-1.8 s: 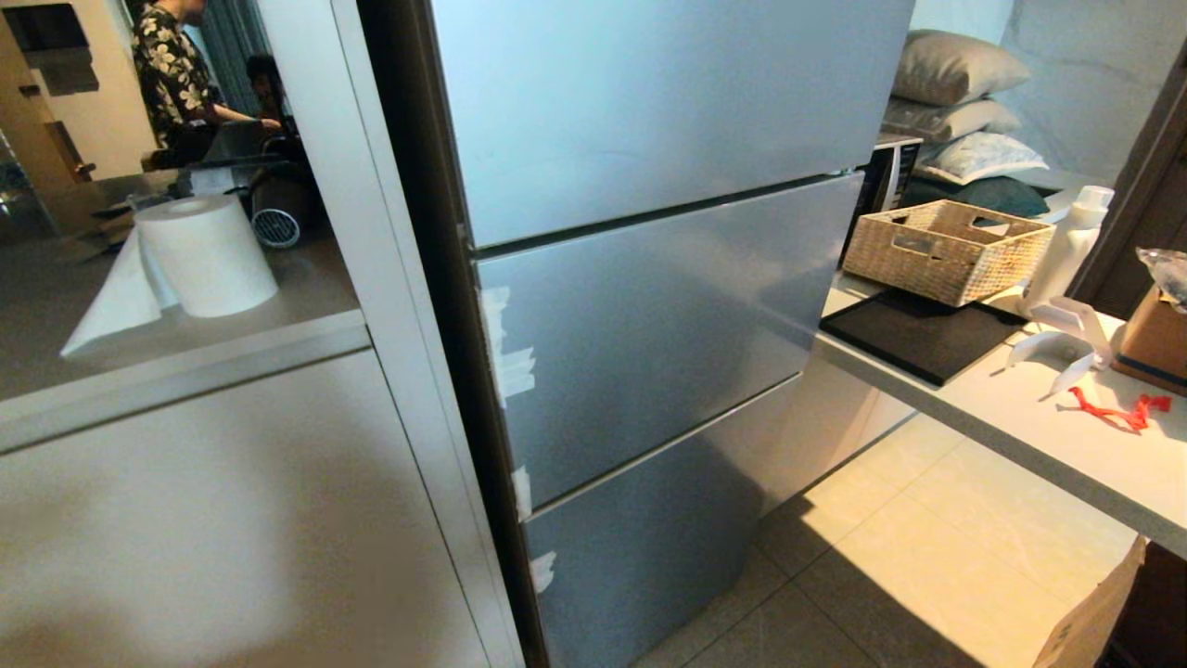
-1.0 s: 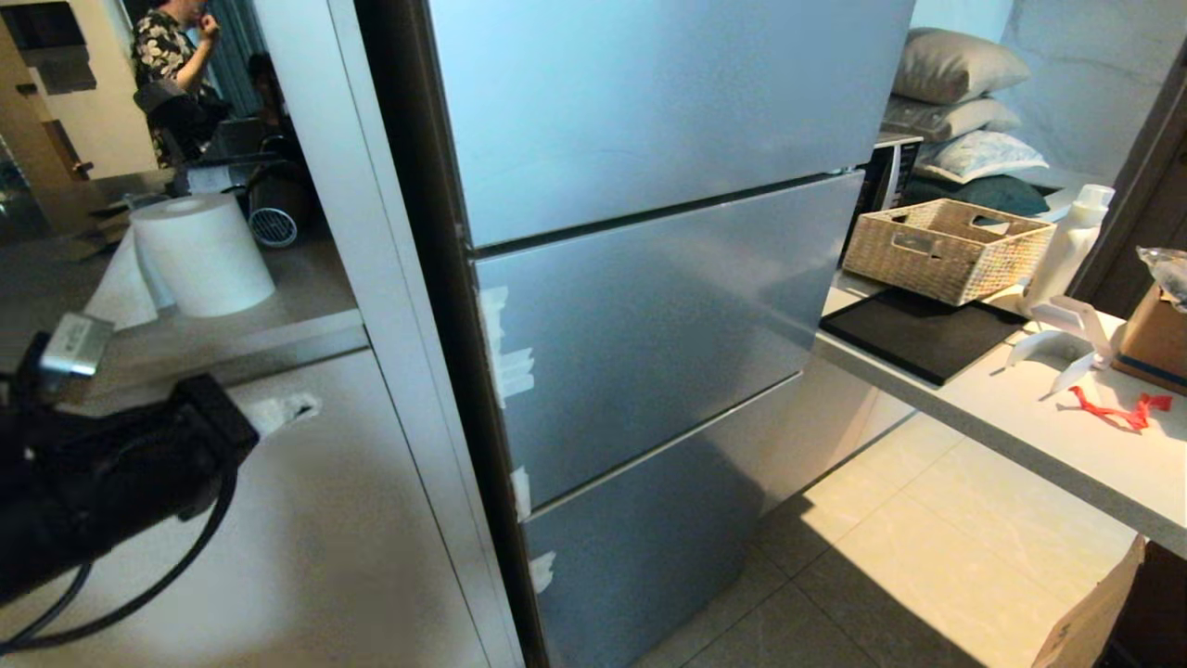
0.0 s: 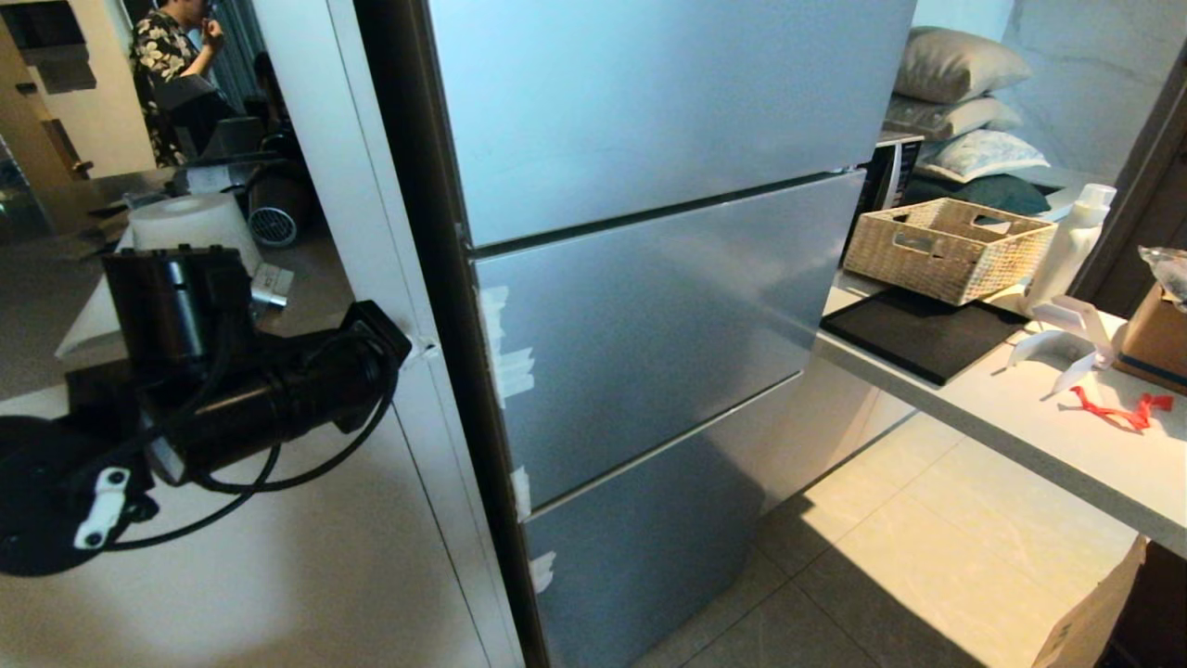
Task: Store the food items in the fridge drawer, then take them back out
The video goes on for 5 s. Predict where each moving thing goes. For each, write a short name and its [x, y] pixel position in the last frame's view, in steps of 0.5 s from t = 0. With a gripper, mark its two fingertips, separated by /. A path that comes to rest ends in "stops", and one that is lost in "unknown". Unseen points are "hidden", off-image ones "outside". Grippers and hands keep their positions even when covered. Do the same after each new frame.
silver fridge door with tape: [673, 327] [673, 327] [673, 327] [676, 330] [687, 343] [713, 368] [834, 400] [964, 400] [995, 377] [999, 365] [996, 367]
robot's left gripper: [418, 337]/[420, 335] [442, 320]/[443, 318] [463, 313]/[465, 311] [489, 321]/[491, 319] [503, 342]/[505, 340] [550, 381]/[553, 380] [613, 472]/[616, 471] [529, 471]/[533, 471] [319, 387]/[323, 387] outside outside

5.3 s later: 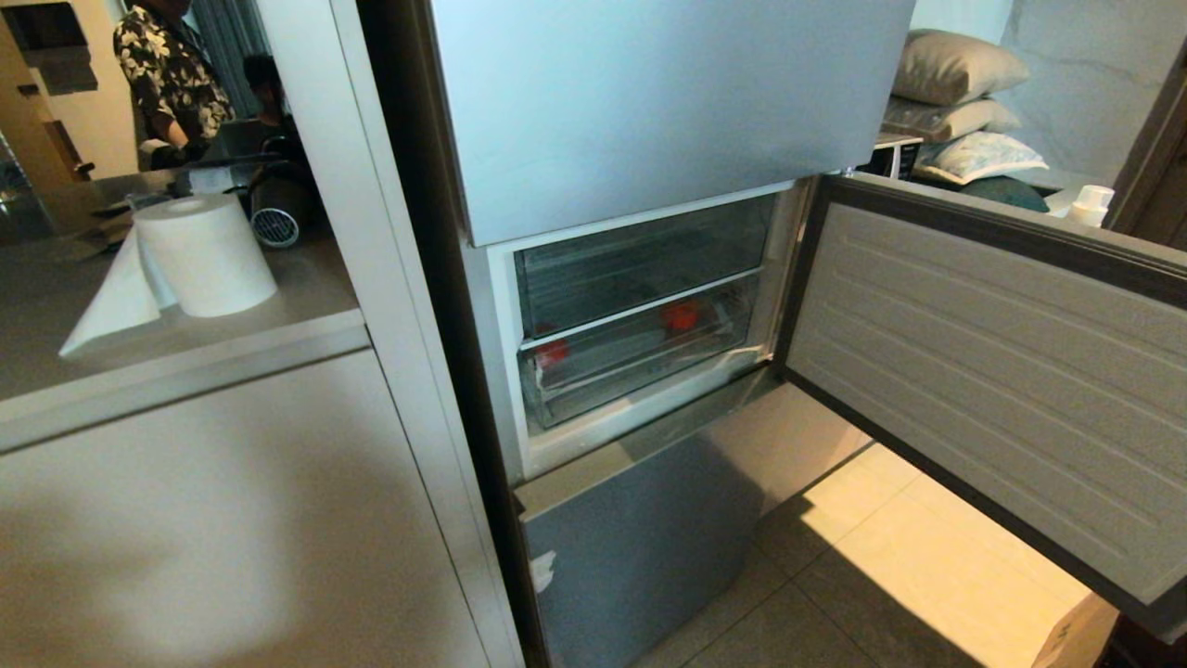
clear plastic drawer: [642, 347] [639, 348] [656, 352] [809, 379] [962, 405] [1012, 416] stops
red apple: [549, 351] [546, 351] [561, 352] [696, 365] [830, 377] [873, 383] stops
red bell pepper: [681, 315] [678, 316] [695, 321] [850, 352] [1005, 383] [1056, 396] stops
robot's right gripper: outside outside outside outside outside outside outside [1041, 513]/[1087, 516] [937, 470]/[1008, 475] [868, 423]/[940, 427] [846, 415]/[920, 420]

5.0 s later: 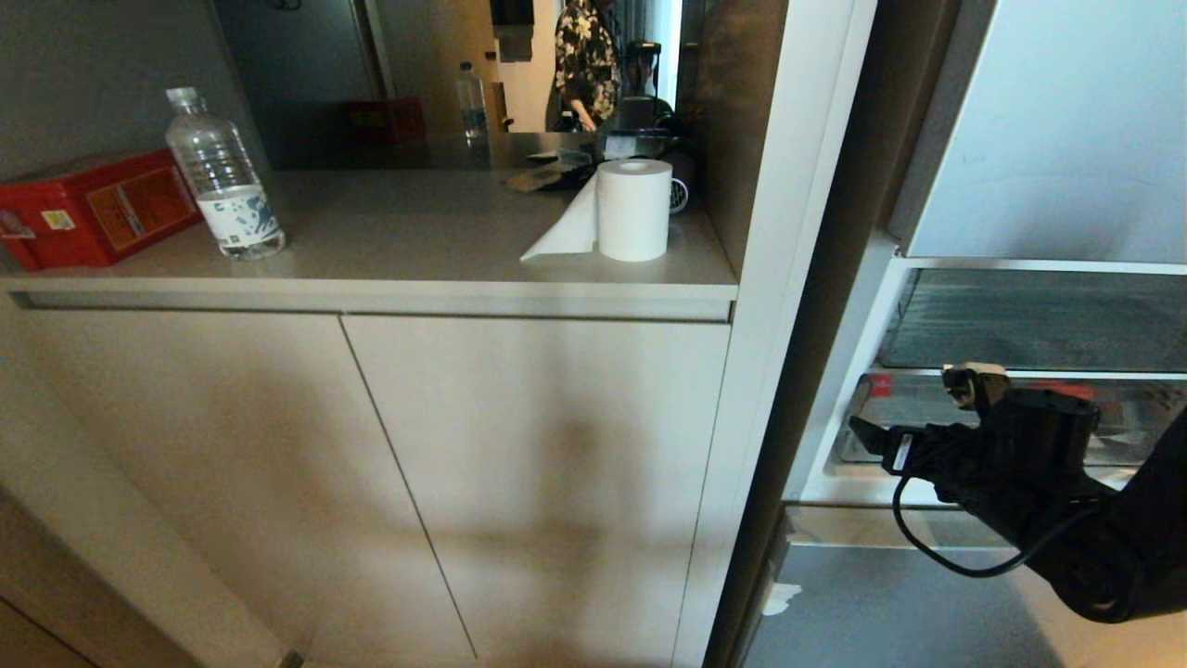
clear plastic drawer: [1015, 417] [1015, 417] [1015, 417] [1016, 419] [1024, 424] [1039, 438] [1052, 451] stops
red apple: [875, 384] [875, 384] [875, 384] [876, 386] [880, 393] [890, 408] [899, 423] stops
red bell pepper: [1059, 397] [1059, 397] [1059, 397] [1064, 399] [1079, 408] [1100, 426] [1119, 443] stops
robot's right gripper: [846, 415]/[920, 420] [834, 406]/[907, 411] [838, 403]/[873, 405] [842, 404]/[845, 405] [857, 420]/[861, 421] [879, 444]/[882, 444] [888, 467]/[902, 468] [884, 489]/[944, 492] [947, 462]/[1039, 468] [986, 397]/[1044, 402] [986, 398]/[988, 398]

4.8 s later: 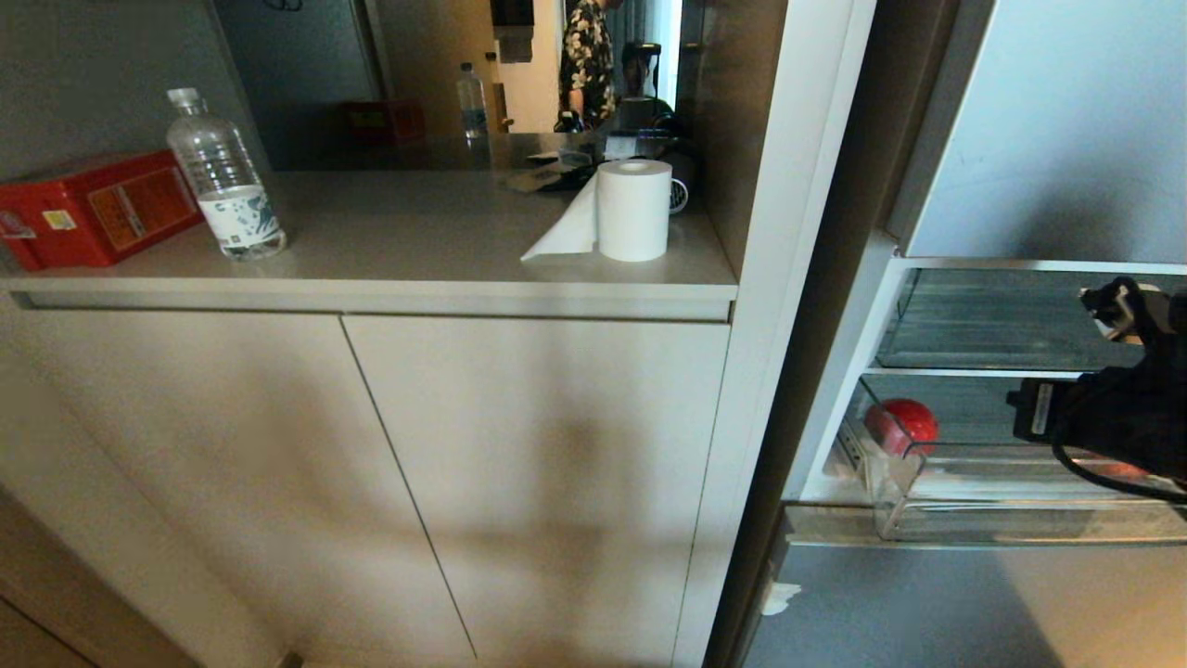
clear plastic drawer: [1055, 455] [1055, 455] [1061, 462] [1080, 487] [1096, 509] [1111, 529] stops
red apple: [901, 427] [901, 427] [908, 436] [931, 468] [949, 496] [966, 520] [966, 520] [966, 520] [966, 520] [971, 522] [982, 524]
red bell pepper: [1124, 447] hidden hidden hidden hidden hidden hidden [1185, 534] stops
robot's right gripper: [999, 389]/[1003, 390] [981, 411]/[983, 412] [969, 425]/[971, 425] [1038, 479]/[1041, 479] [1059, 522]/[1061, 522] [1075, 535]/[1078, 535] [1006, 487]/[1047, 494] [951, 481]/[1021, 494] [924, 482]/[1002, 498] [910, 500]/[990, 518] [923, 507]/[981, 520]

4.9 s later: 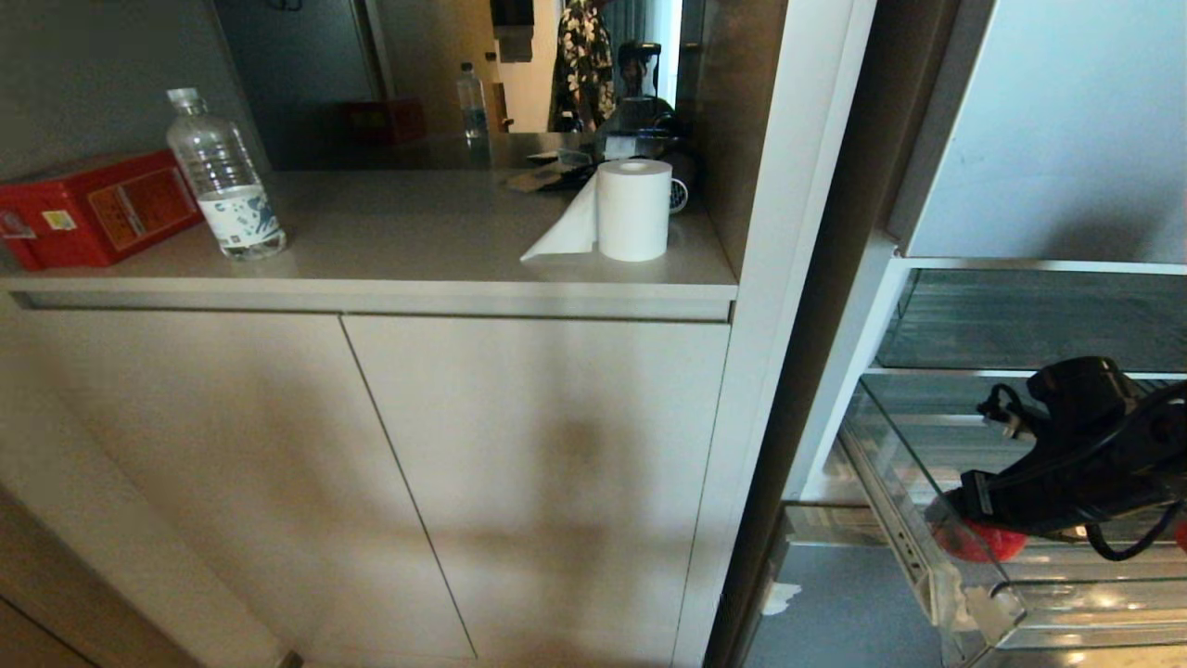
silver fridge door with tape: hidden hidden hidden hidden hidden hidden hidden [1176, 419] [1124, 393] [980, 360] [933, 344]
clear plastic drawer: [1111, 529] [1111, 529] [1111, 529] [1111, 529] [1111, 529] [1111, 529] [1111, 529] [1019, 495] [833, 438] [676, 415] [623, 417]
red apple: [977, 527] [1016, 506] [1094, 512] hidden hidden hidden hidden hidden hidden hidden hidden
red bell pepper: [1185, 534] [1185, 534] hidden [1185, 534] [1185, 534] [1185, 534] [1185, 534] [1132, 497] [929, 416] [764, 377] [713, 370]
robot's right gripper: [922, 508]/[980, 521] [952, 485]/[1013, 498] [1043, 486]/[1118, 497] outside outside outside outside outside outside outside outside

